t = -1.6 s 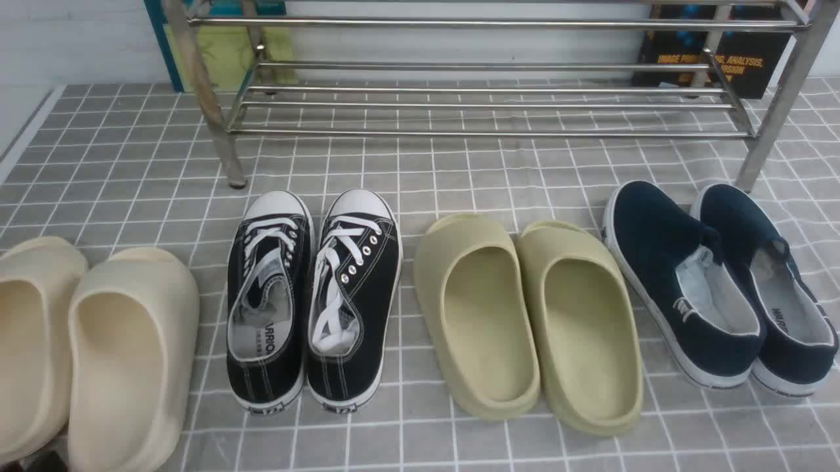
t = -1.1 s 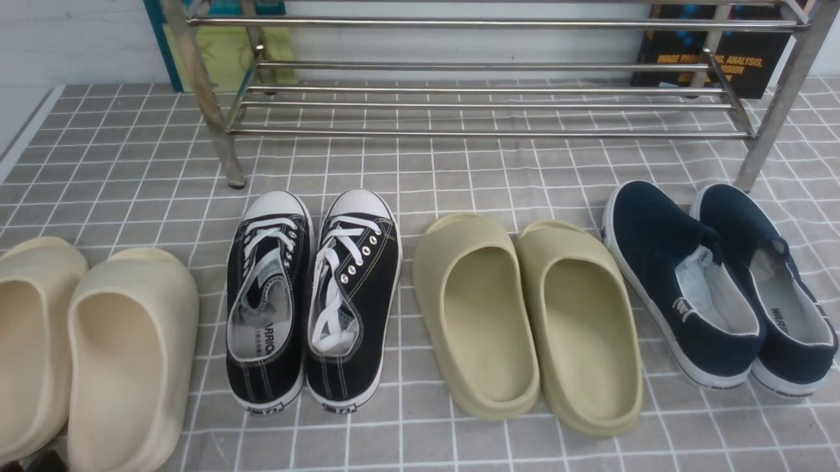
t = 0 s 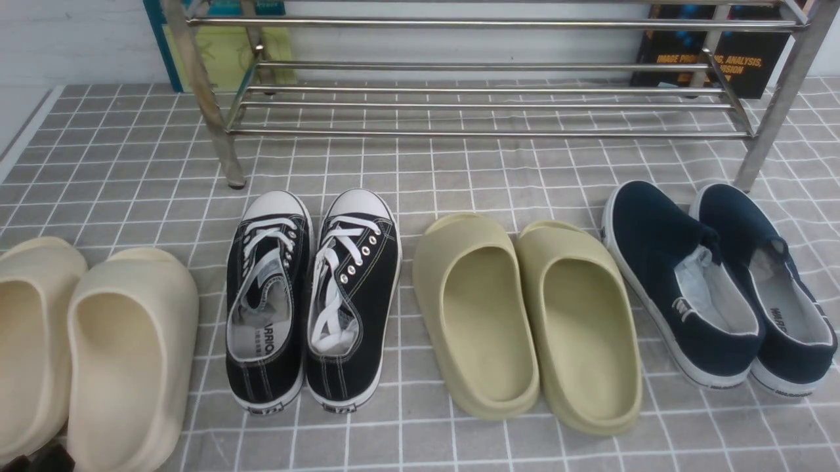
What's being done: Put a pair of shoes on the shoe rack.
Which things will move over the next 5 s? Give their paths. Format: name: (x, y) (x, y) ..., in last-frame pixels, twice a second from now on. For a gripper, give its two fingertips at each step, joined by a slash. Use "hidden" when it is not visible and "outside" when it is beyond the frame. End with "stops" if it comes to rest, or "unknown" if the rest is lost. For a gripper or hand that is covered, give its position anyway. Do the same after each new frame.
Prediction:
black lace-up sneaker: (269, 302) (269, 302) (269, 302) (269, 302) (269, 302) (276, 273) (287, 225) (290, 171) (285, 139) (279, 142) (289, 188)
robot's left gripper: (22, 465)/(55, 453) (97, 438)/(83, 412) (76, 406)/(72, 384) outside (160, 350)/(204, 341) (234, 358)/(268, 349) (239, 336)/(240, 336) (249, 179)/(249, 179) (265, 205)/(266, 205) (231, 182)/(231, 182) (265, 191)/(265, 191)

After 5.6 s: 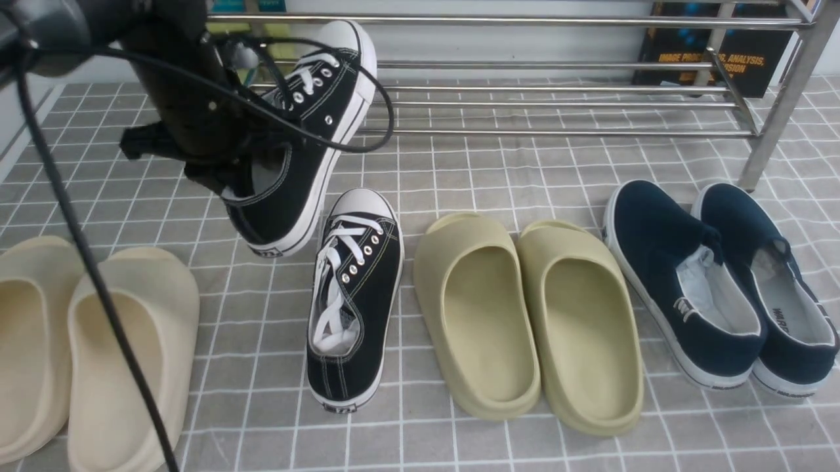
black lace-up sneaker: (301, 140) (303, 156) (312, 139) (324, 98) stops
black lace-up sneaker: (353, 300) (353, 300) (353, 300) (353, 300) (353, 300) (353, 300) (353, 300) (353, 300) (357, 270) (373, 206) (392, 144)
robot's left gripper: (267, 190)/(267, 190) (235, 236)/(235, 236) (280, 175)/(280, 175) (305, 118)/(305, 118) (287, 87)/(311, 79) (244, 87)/(264, 84) (331, 279)/(331, 279) (301, 306)/(349, 303) (328, 330)/(328, 330) (352, 225)/(353, 225) (386, 137)/(386, 137)

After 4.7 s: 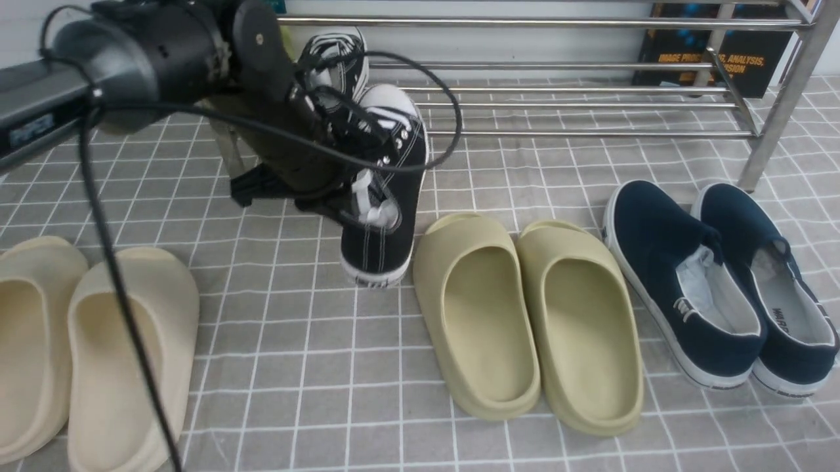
black lace-up sneaker: (383, 186) (398, 115) (398, 112) (398, 109) (397, 105) stops
robot's left gripper: (368, 204)/(368, 204) (388, 133)/(388, 133) (386, 113)/(394, 109) (354, 66)/(363, 64) (401, 184)/(401, 184) (381, 133)/(381, 133) (340, 63)/(340, 63) (80, 36)/(80, 36) outside outside (5, 399)/(5, 399)

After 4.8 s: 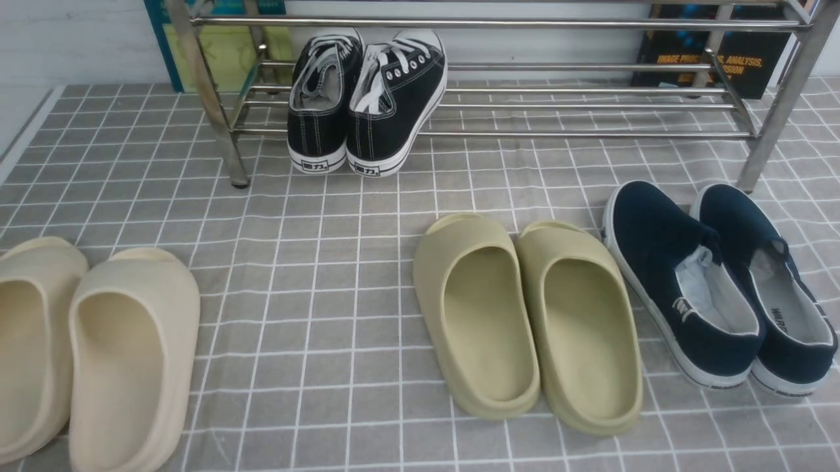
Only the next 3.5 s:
robot's left gripper: outside (1, 400)/(1, 400) (34, 452)/(34, 452) (59, 468)/(59, 468) (37, 464)/(37, 464) stops

